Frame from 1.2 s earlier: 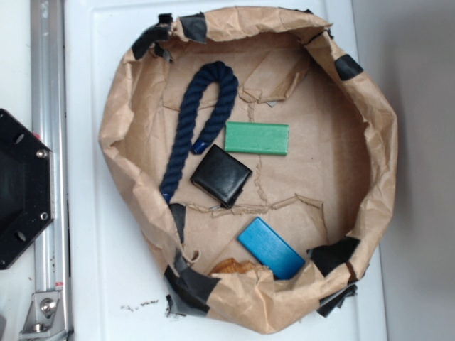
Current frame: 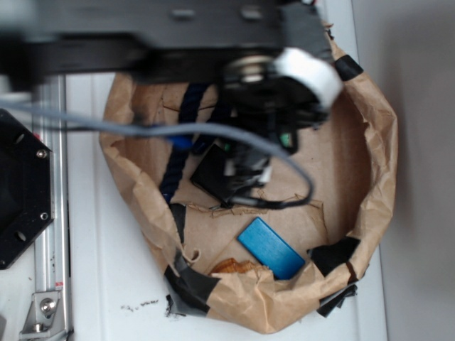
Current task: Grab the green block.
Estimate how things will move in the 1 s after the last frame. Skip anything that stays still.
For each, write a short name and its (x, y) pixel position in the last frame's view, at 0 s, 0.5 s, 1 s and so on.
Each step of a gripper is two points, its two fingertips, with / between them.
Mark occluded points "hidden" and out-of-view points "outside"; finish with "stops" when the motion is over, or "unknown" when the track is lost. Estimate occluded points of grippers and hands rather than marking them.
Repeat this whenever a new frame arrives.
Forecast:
green block: (257, 138) (256, 137) (247, 137)
black robot gripper: (229, 122)/(283, 129) (258, 118)/(306, 130) (254, 124)/(297, 132)

